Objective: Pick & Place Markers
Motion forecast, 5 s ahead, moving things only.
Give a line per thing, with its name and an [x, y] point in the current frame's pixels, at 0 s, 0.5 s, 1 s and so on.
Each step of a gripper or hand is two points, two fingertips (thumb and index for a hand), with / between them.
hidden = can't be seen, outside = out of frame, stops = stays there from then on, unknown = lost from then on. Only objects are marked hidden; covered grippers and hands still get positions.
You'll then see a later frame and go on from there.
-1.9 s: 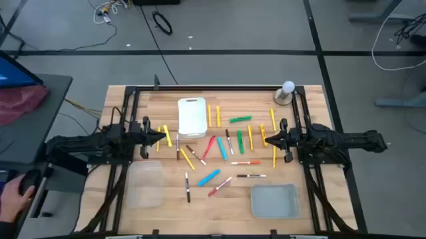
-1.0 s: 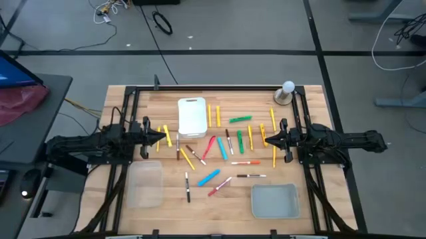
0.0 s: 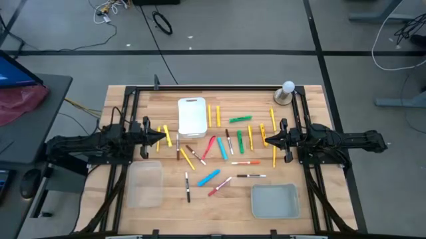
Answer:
thick yellow marker: [264, 135] [264, 135] [264, 135] [264, 135] [264, 135] hidden hidden hidden [277, 203] hidden hidden
robot's right gripper: [265, 141]/[265, 140] [271, 133]/[271, 132] [282, 129]/[282, 128] [255, 127]/[255, 126] [265, 134]/[269, 131] [262, 135]/[268, 132] [263, 134]/[265, 133] [264, 143]/[265, 142] [277, 203]/[277, 201] [271, 199]/[271, 196] [268, 197]/[268, 194]

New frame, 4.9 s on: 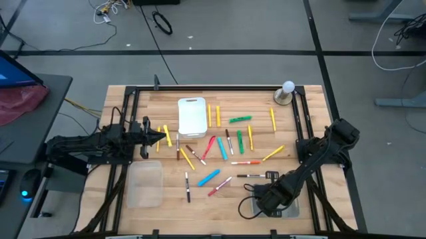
robot's left gripper: [166, 135]/[166, 135] [166, 135]/[166, 135] [166, 135]/[166, 135] [166, 136]/[166, 136] [163, 137]/[163, 137] [177, 142]/[177, 142] [158, 139]/[161, 141] [155, 135]/[160, 137] [153, 137]/[158, 138] [154, 136]/[155, 136] [153, 131]/[155, 131]
robot's right gripper: [268, 198]/[267, 195] [272, 200]/[272, 194] [268, 195]/[269, 191] [234, 184]/[234, 180] [222, 184]/[222, 180] [222, 188]/[222, 184] [224, 190]/[224, 186] stops

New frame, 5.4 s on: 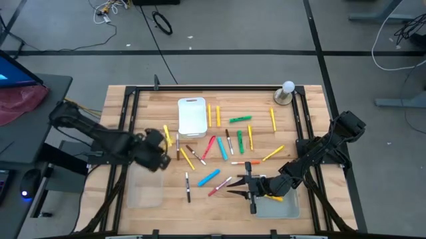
robot's left gripper: [163, 153]/[165, 153] [146, 180]/[147, 181] [150, 181]/[151, 181] [151, 181]/[153, 181] [148, 180]/[155, 184] [167, 167]/[171, 172] [177, 143]/[182, 148] [197, 155]/[201, 162] [201, 152]/[207, 160] [201, 154]/[206, 161] [199, 153]/[200, 163]
robot's right gripper: [227, 191]/[227, 187] [227, 192]/[227, 188] [227, 192]/[227, 188] [227, 192]/[227, 187] [227, 191]/[226, 187] [226, 189]/[225, 185] [225, 188]/[225, 184] [219, 171]/[219, 168] [222, 171]/[223, 164] stops

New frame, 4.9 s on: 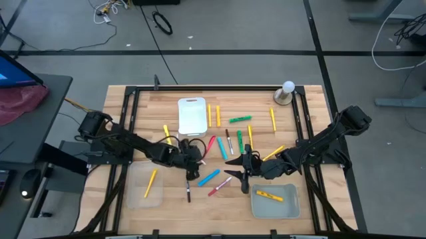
white marker with brown cap: [196, 155] [196, 155] [196, 155] [196, 157] [195, 151] [194, 132] [191, 114] [188, 114] hidden [187, 118] hidden
robot's left gripper: [199, 153]/[202, 162] [197, 151]/[197, 159] [196, 155]/[196, 159] [195, 158]/[195, 160] [200, 160]/[200, 161] [198, 124]/[199, 126] [194, 111]/[195, 112] [192, 111]/[193, 111] [191, 114]/[192, 115] [191, 117]/[193, 118] [192, 115]/[197, 118]

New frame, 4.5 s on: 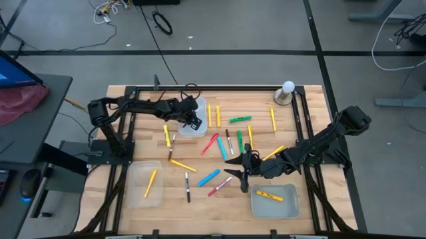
hand on the right: outside outside outside outside outside outside [362, 10]/[357, 11] [369, 29]/[363, 31] [390, 57]/[384, 57] [409, 77]/[403, 75] outside
robot's left gripper: [191, 117]/[193, 118] [192, 115]/[197, 118] [201, 112]/[205, 118] [196, 132]/[200, 139] [204, 149]/[205, 158] stops
robot's right gripper: [224, 170]/[225, 162] [224, 170]/[225, 162] [224, 170]/[225, 162] [224, 170]/[225, 162] [227, 165]/[228, 157] [244, 141]/[249, 134] [242, 127]/[246, 118] [241, 123]/[244, 116] [242, 121]/[243, 119] [242, 121]/[243, 119] [239, 118]/[240, 116]

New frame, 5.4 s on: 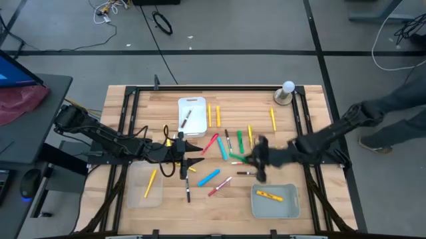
thick green marker: [241, 159] [268, 193] [274, 202] [273, 202] [271, 204] [269, 208] [267, 211] [266, 207] stops
robot's right gripper: [243, 163]/[244, 160] [275, 203]/[275, 200] [281, 206]/[281, 203] [277, 203]/[277, 200] [272, 199]/[273, 195] [272, 201]/[274, 194] [256, 168]/[258, 162] [265, 156]/[268, 149] [270, 159]/[271, 151] [271, 156]/[271, 155] [255, 141]/[256, 141]

